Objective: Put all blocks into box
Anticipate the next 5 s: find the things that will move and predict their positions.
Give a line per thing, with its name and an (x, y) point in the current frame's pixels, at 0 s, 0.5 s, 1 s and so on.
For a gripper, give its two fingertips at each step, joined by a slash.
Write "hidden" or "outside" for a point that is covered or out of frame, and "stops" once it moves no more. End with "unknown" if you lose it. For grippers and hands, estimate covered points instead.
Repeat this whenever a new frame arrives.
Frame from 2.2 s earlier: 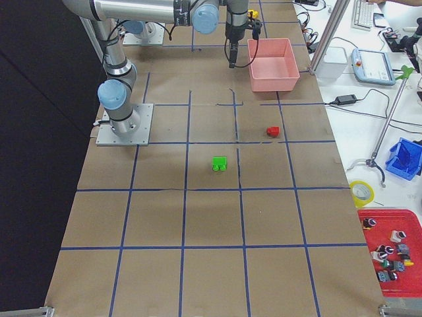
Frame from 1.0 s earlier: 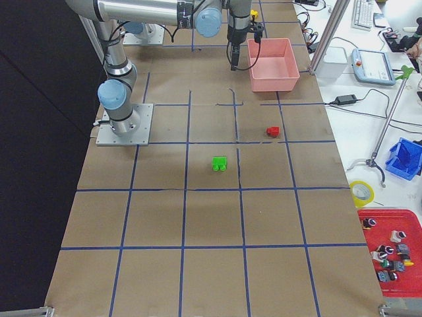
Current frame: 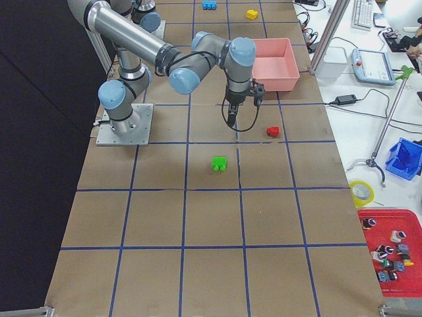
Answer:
green block: (220, 163) (220, 163) (220, 163) (220, 163) (220, 163) (222, 162) (225, 160) (228, 158) (248, 139) (259, 103) (269, 67)
robot's left gripper: outside outside outside outside outside/(214, 5) (215, 4)/(215, 9) (214, 6)/(214, 11) (214, 7)/(214, 11) (214, 8)/(214, 11) (215, 3)/(215, 6) outside
robot's right gripper: (233, 109)/(230, 126) (227, 135)/(222, 151) (225, 147)/(222, 164) (222, 153)/(221, 170) (219, 155)/(219, 172) (217, 158)/(217, 172) (218, 159)/(218, 170) (226, 155)/(226, 167) (245, 135)/(248, 148) (265, 81)/(270, 92) (268, 46)/(272, 56)

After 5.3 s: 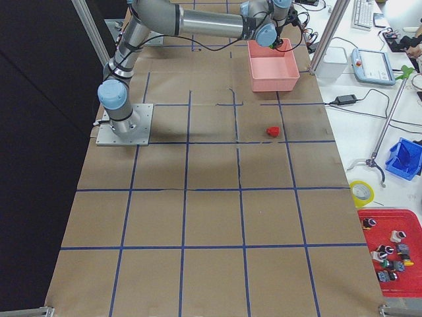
green block: (276, 43) (271, 64) (270, 71) (270, 71) hidden (270, 71) (270, 71) (270, 71) hidden hidden hidden
red block: (273, 131) (273, 131) (273, 131) (273, 131) (273, 131) (273, 131) (273, 131) (273, 131) (273, 128) (274, 122) (275, 117)
blue block: hidden hidden hidden hidden (262, 36) (264, 41) (265, 49) (264, 57) stops
robot's left gripper: outside outside outside (263, 10)/(265, 15) (266, 31)/(269, 36) (272, 41)/(274, 46) (272, 44)/(274, 50) (274, 35)/(278, 43) (268, 9)/(271, 16) outside outside
robot's right gripper: (269, 39)/(274, 49) (268, 35)/(275, 49) (269, 37)/(276, 52) (261, 55)/(266, 72) (261, 91)/(265, 108) (269, 117)/(271, 133) (270, 122)/(271, 137) (271, 122)/(272, 137) (270, 127)/(271, 138) (270, 130)/(270, 136) (271, 116)/(271, 122)

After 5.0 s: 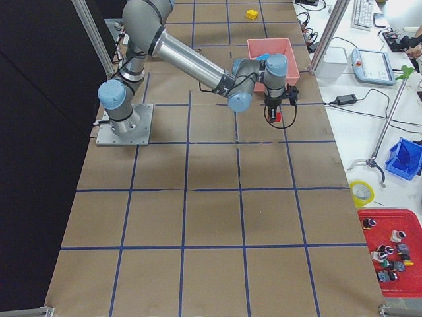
red block: (275, 117) (276, 77) (267, 72) (259, 67) (253, 64) stops
robot's left gripper: outside outside outside (262, 3)/(255, 7) (259, 10)/(252, 14) (254, 15)/(249, 18) (253, 16)/(249, 19) (257, 9)/(253, 12) outside outside (271, 12)/(272, 17)
robot's right gripper: (271, 116)/(271, 122) (271, 77)/(272, 83) (272, 47)/(273, 53) (271, 44)/(272, 54) (271, 39)/(273, 54) (267, 40)/(268, 57) (253, 43)/(257, 58) (237, 46)/(241, 60) (228, 51)/(228, 64) (221, 50)/(222, 63) (221, 46)/(222, 59)

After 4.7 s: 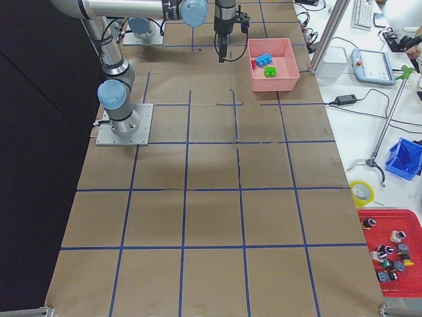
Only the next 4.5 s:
yellow block: hidden (270, 30) (270, 39) (264, 47) (259, 52) stops
robot's left gripper: outside/(270, 1) (270, 21)/(272, 26) (269, 38)/(271, 43) (267, 42)/(270, 48) (267, 30)/(271, 38) (251, 9)/(252, 16) outside/(234, 1) outside stops

